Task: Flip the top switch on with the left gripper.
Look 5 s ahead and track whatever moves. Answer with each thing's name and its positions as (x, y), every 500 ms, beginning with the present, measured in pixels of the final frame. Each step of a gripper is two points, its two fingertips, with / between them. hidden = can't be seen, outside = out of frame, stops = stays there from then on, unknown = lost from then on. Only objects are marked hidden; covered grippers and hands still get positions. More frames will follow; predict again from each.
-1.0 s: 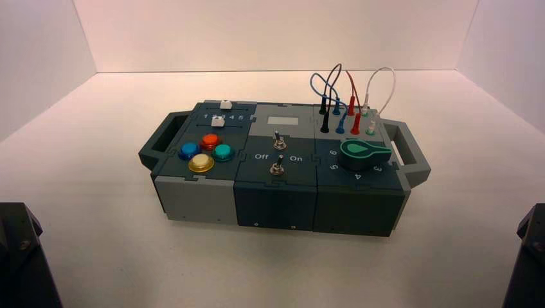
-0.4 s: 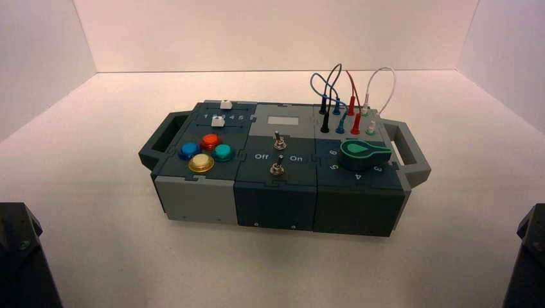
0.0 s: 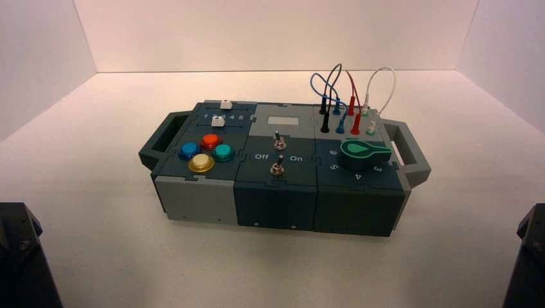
left gripper: outside outside outside (175, 33)/(181, 31) (195, 46)/(200, 45) (227, 68)/(232, 67) (253, 88)/(258, 87) (255, 101)/(260, 100) (256, 114)/(261, 114) (257, 125)/(262, 125) (255, 132)/(260, 132)
right gripper: outside outside (446, 9)/(448, 12) (419, 71)/(422, 75) (402, 106)/(406, 109) (391, 123)/(395, 125) (381, 136)/(386, 138) stops

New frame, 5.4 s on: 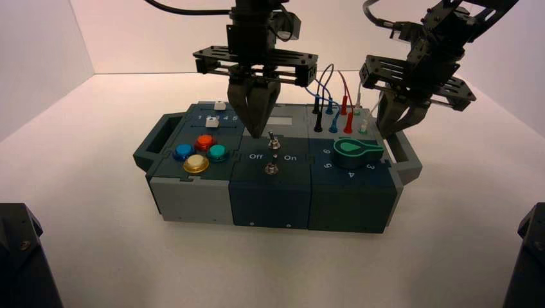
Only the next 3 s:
left gripper: (254, 138)/(259, 138) (253, 140)/(258, 140) (256, 142)/(260, 142) (259, 141)/(263, 141) (264, 140)/(269, 140) (265, 138)/(270, 138) (260, 134)/(265, 134)

